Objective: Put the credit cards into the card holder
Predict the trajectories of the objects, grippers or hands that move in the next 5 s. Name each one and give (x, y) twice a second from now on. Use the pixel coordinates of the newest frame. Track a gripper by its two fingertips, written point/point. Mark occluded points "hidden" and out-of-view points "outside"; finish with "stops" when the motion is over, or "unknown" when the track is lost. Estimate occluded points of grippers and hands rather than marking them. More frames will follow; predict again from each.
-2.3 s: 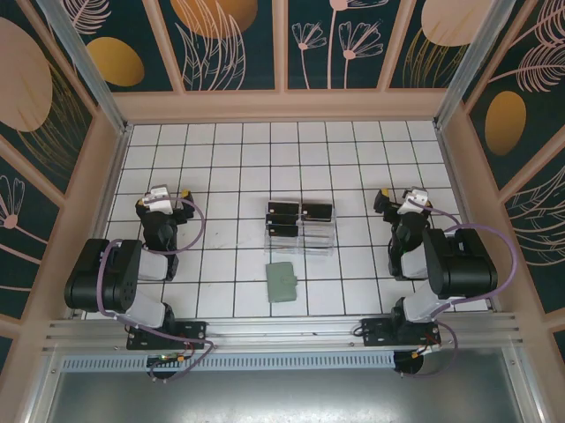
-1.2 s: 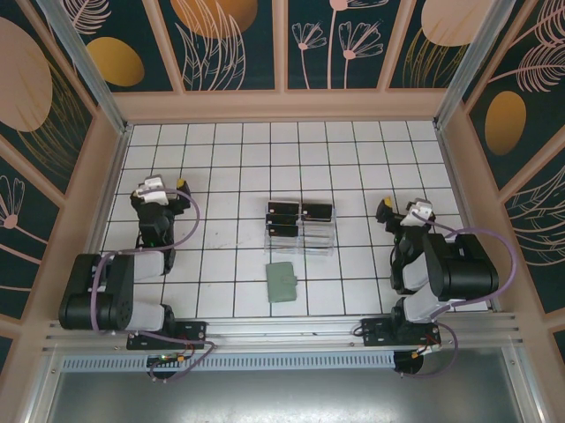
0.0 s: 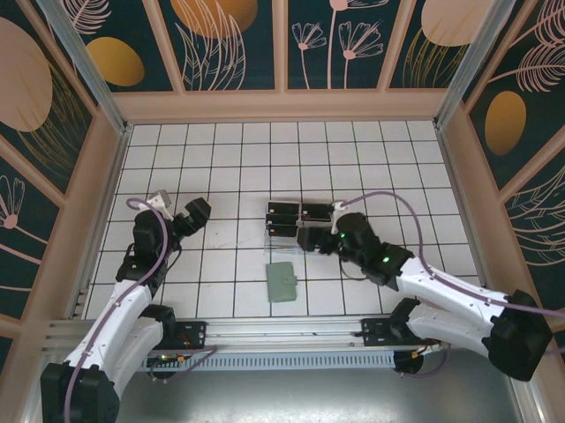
clear tiered stand with black cards: (300, 226) (300, 226) (300, 226) (300, 226) (298, 225) (298, 221) (301, 214) stops
robot's left gripper: (182, 213)/(203, 201) (203, 230)/(224, 219) (224, 234)/(250, 231) (236, 239)/(263, 238) (240, 238)/(267, 241) (239, 234)/(267, 237) (245, 222)/(273, 225) (244, 218)/(272, 223) (225, 215)/(255, 217) (206, 221)/(235, 214) (202, 215)/(230, 206)
robot's right gripper: (301, 230)/(325, 229) (302, 259)/(324, 260) (301, 253)/(322, 255) (303, 245)/(322, 248) (302, 242)/(321, 245) (300, 238)/(319, 241) (305, 229)/(323, 234) (305, 228)/(322, 233) (297, 239)/(317, 242) (281, 263)/(299, 259) (279, 274)/(294, 270)

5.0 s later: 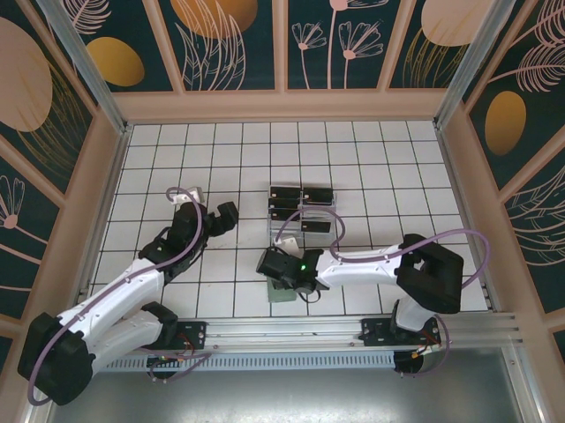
green card holder wallet: (282, 282) (282, 282) (282, 282) (285, 282) (288, 282) (289, 282) (286, 282) (283, 282) (281, 282) (275, 279) (266, 260)
robot's left gripper: (202, 215)/(230, 206) (201, 217)/(229, 208) (203, 219)/(230, 209) (204, 219)/(231, 210) (208, 219)/(235, 210) (215, 219)/(241, 212) (215, 222)/(241, 215) (215, 225)/(241, 217) (216, 226)/(242, 218) (217, 227)/(242, 219) (221, 227)/(245, 220)
robot's right gripper: (279, 274)/(294, 270) (278, 275)/(294, 271) (279, 277)/(295, 273) (288, 278)/(292, 276) (287, 264)/(287, 264) (290, 270)/(304, 268) (295, 279)/(309, 279) (287, 278)/(299, 278) (289, 280)/(302, 281) (287, 276)/(288, 276) (281, 259)/(281, 259)

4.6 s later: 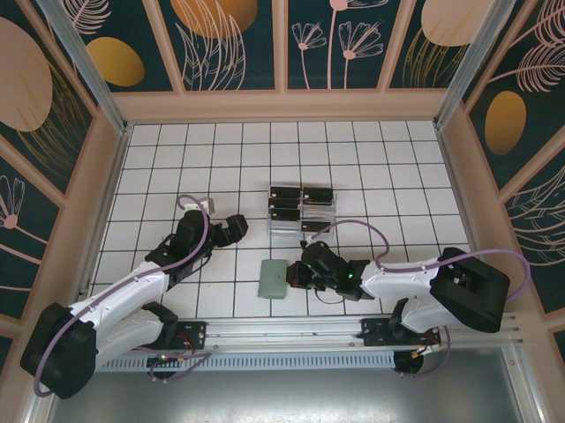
green card holder wallet: (274, 278) (264, 256) (264, 223) (258, 216) (254, 217) (252, 217) (248, 214) (242, 213) (241, 214) (241, 216) (241, 230)
robot's left gripper: (217, 227)/(242, 220) (223, 226)/(246, 218) (231, 202)/(243, 193) (241, 199)/(249, 192) (245, 199)/(250, 193) (247, 198)/(249, 196) (240, 194)/(240, 193) (234, 195)/(235, 194) (234, 196)/(234, 195) (233, 197)/(233, 197) (233, 212)/(233, 212)
robot's right gripper: (287, 275)/(287, 275) (278, 252)/(278, 252) (280, 215)/(280, 215) (273, 213)/(273, 213) (269, 213)/(269, 213) (268, 213)/(268, 213) (258, 205)/(269, 206) (240, 209)/(256, 206) (245, 209)/(251, 209) (265, 216)/(265, 216) (269, 234)/(270, 234)

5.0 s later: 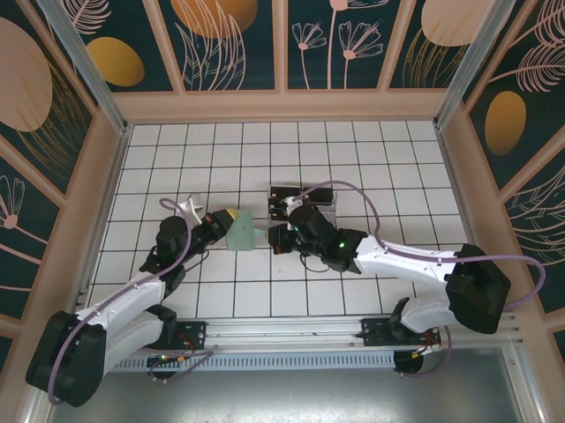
green card holder wallet: (241, 230) (256, 249) (266, 261) (268, 262) stops
robot's left gripper: (233, 212)/(233, 211) (227, 237)/(236, 230) (228, 237)/(242, 229) (237, 236)/(254, 233) (249, 242)/(271, 244) (257, 247)/(282, 253) (257, 250)/(282, 258) (257, 252)/(281, 262) (255, 251)/(278, 260) (246, 245)/(269, 253) (259, 245)/(284, 254)
robot's right gripper: (269, 233)/(269, 233) (276, 253)/(276, 253) (279, 256)/(279, 256) (292, 265)/(292, 265) (300, 270)/(300, 270) stops

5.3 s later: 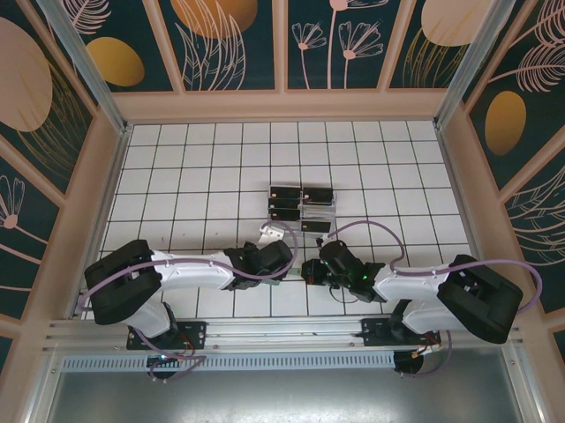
green card holder wallet: (268, 265) (268, 265) (268, 265) (268, 265) (272, 264) (280, 263) stops
robot's left gripper: (259, 249)/(283, 258) (259, 251)/(275, 257) (263, 247)/(263, 247) (249, 248)/(254, 249) (236, 254)/(256, 256) (230, 257)/(256, 259) (224, 258)/(253, 260) (223, 255)/(254, 258) (221, 254)/(253, 257) (217, 258)/(249, 261) (218, 258)/(249, 261)
robot's right gripper: (303, 269)/(303, 269) (303, 269)/(303, 269) (303, 268)/(303, 268) (304, 264)/(304, 264) (314, 258)/(314, 258) (327, 263)/(327, 263) (328, 263)/(328, 263) (315, 245)/(323, 248) (297, 251)/(306, 252) (291, 255)/(300, 257) (293, 260)/(302, 261)

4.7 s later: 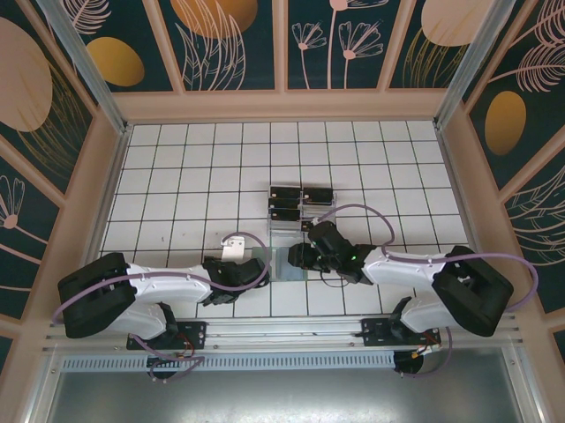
robot's left gripper: (217, 258)/(249, 261) (218, 259)/(249, 262) (218, 261)/(249, 263) (219, 257)/(250, 258) (209, 252)/(241, 247) (210, 251)/(242, 247) (225, 251)/(257, 252) (223, 256)/(255, 258) stops
robot's right gripper: (290, 255)/(299, 257) (292, 260)/(302, 261) (286, 259)/(295, 261) (278, 258)/(286, 259) (263, 256)/(272, 258) (261, 250)/(269, 251) (291, 255)/(300, 256) (293, 259)/(302, 260) (291, 260)/(300, 261) (284, 259)/(292, 261) (271, 256)/(279, 257)

